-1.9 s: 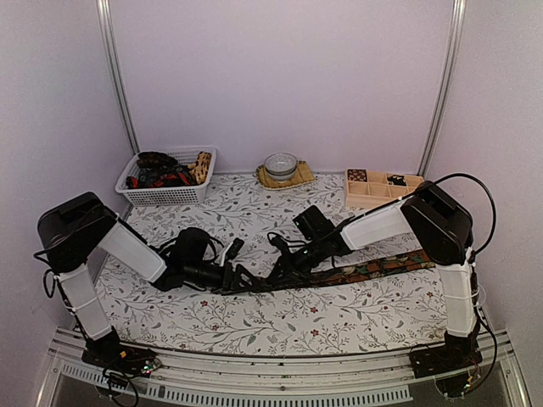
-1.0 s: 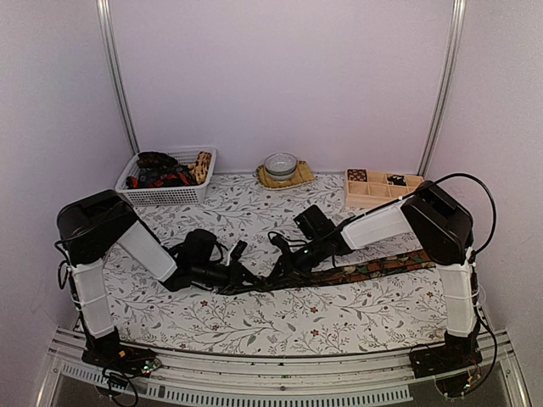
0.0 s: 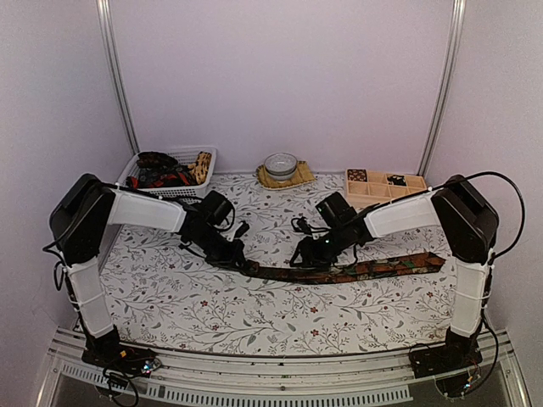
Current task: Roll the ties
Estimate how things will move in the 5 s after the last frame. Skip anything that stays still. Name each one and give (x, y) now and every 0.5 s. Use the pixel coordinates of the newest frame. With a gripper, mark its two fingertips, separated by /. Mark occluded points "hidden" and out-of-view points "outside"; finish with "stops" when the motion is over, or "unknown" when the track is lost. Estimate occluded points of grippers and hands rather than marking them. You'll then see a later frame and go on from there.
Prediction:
dark floral patterned tie: (354, 272) (352, 273) (352, 273) (349, 273) (344, 271) (340, 269) (338, 269) (340, 269) (341, 270) (338, 269) (337, 269)
left gripper: (249, 266)/(245, 271) (249, 265)/(244, 271) (248, 265)/(243, 270) (245, 264)/(240, 269) (239, 259)/(235, 264) (237, 254)/(232, 259) stops
right gripper: (289, 264)/(296, 268) (294, 261)/(299, 265) (282, 264)/(291, 274) (272, 266)/(285, 281) (273, 269)/(288, 284) (279, 269)/(292, 281) (280, 266)/(287, 274) (282, 265)/(287, 272) (284, 265)/(289, 272) (288, 267)/(293, 273) (309, 258)/(318, 263)

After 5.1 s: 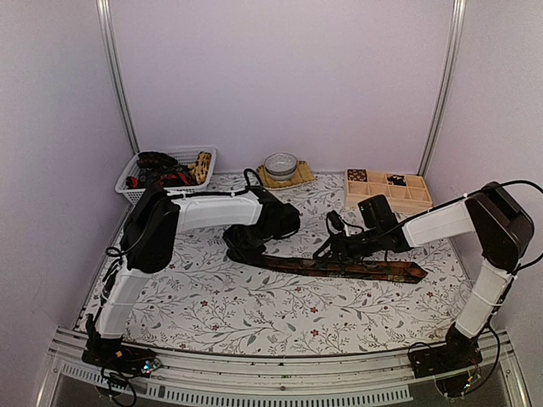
left gripper: (237, 253)/(233, 258) (235, 252)/(232, 257) (242, 252)/(238, 257) (243, 252)/(239, 257) (245, 252)/(241, 258) (250, 252)/(246, 258) (253, 252)/(250, 258) (256, 251)/(252, 257) (259, 247)/(252, 249) (258, 221)/(250, 226) (243, 225)/(235, 231)
right gripper: (312, 257)/(322, 261) (312, 264)/(319, 268) (311, 269)/(317, 272) (309, 268)/(317, 272) (309, 268)/(316, 272) (310, 268)/(316, 272) (310, 268)/(316, 272) (310, 268)/(316, 272) (310, 265)/(317, 269) (308, 245)/(317, 250) (281, 222)/(290, 228)

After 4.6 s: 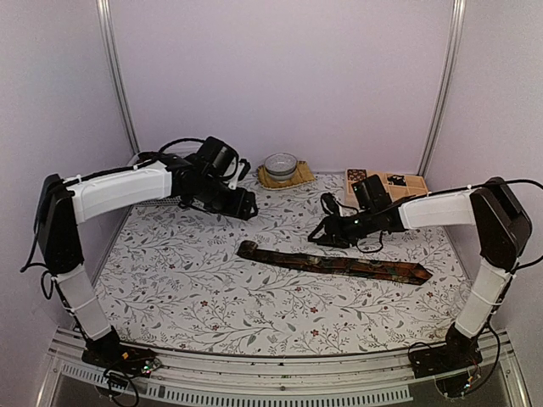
dark floral patterned tie: (340, 266) (340, 266) (340, 266) (340, 266) (340, 266) (340, 266) (340, 266) (340, 266) (339, 265) (327, 253) (320, 250)
left gripper: (257, 211)/(249, 218) (241, 226)/(230, 233) (239, 232)/(225, 240) (240, 239)/(231, 247) (242, 244)/(237, 251) (246, 246)/(241, 253) (250, 247)/(245, 254) (252, 248)/(247, 254) (249, 248)/(246, 254) (233, 241)/(229, 246) (228, 239)/(224, 244)
right gripper: (307, 238)/(316, 243) (270, 226)/(279, 232) (253, 236)/(260, 242) (251, 242)/(257, 247) (251, 247)/(255, 252) (252, 249)/(256, 254) (253, 251)/(257, 256) (254, 252)/(259, 257) (256, 252)/(264, 256) (289, 250)/(296, 254) (288, 235)/(295, 238)

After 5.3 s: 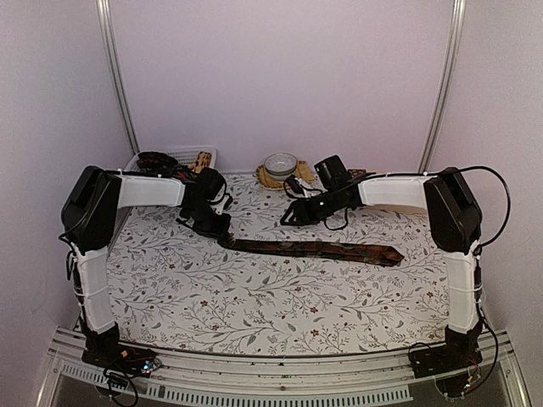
dark floral patterned tie: (320, 250) (319, 253) (317, 266) (317, 274) (316, 266) (316, 265) (316, 265) (313, 265) stops
left gripper: (228, 238)/(224, 243) (228, 239)/(223, 244) (225, 240)/(221, 245) (224, 245)/(219, 249) (222, 248)/(219, 253) (224, 248)/(221, 254) (226, 248)/(223, 254) (222, 250)/(218, 255) stops
right gripper: (280, 222)/(286, 226) (287, 246)/(297, 250) (285, 263)/(294, 267) (299, 274)/(306, 277) (301, 265)/(309, 268) (305, 262)/(312, 266) (309, 261)/(316, 265) stops

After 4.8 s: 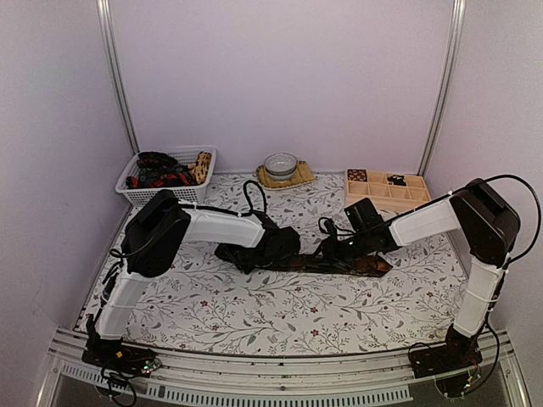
left gripper: (221, 248)/(217, 254) (221, 248)/(217, 254) (226, 246)/(223, 253) (227, 240)/(220, 246) (223, 234)/(210, 240) (219, 234)/(203, 241) (220, 241)/(209, 247) (221, 244)/(213, 251) (226, 244)/(217, 252) (231, 245)/(221, 253) (229, 246)/(222, 253)
right gripper: (309, 259)/(316, 264) (309, 259)/(316, 264) (311, 257)/(319, 261) (283, 229)/(292, 233) (250, 222)/(259, 227) (227, 237)/(235, 242) (225, 242)/(231, 247) (226, 245)/(231, 250) (228, 248)/(233, 253) stops

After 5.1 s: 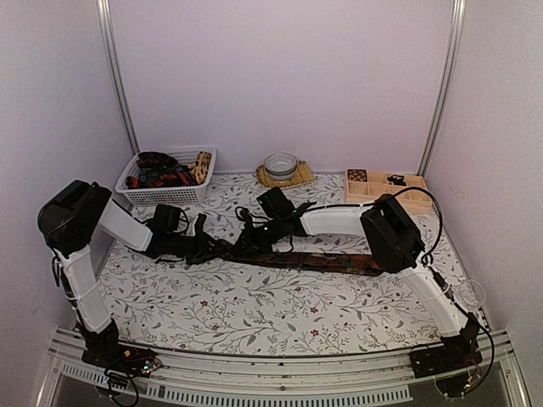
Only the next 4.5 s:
left gripper: (227, 247)/(221, 253) (227, 246)/(222, 252) (227, 243)/(222, 249) (223, 244)/(220, 249) (225, 247)/(222, 253) (229, 250)/(226, 255) (233, 252)/(230, 257) (236, 253)/(234, 258) stops
right gripper: (230, 250)/(235, 255) (239, 246)/(247, 252) (287, 243)/(298, 248) (300, 242)/(309, 247) (300, 242)/(310, 247) (300, 242)/(310, 247) (300, 242)/(310, 247) (300, 241)/(310, 245) stops

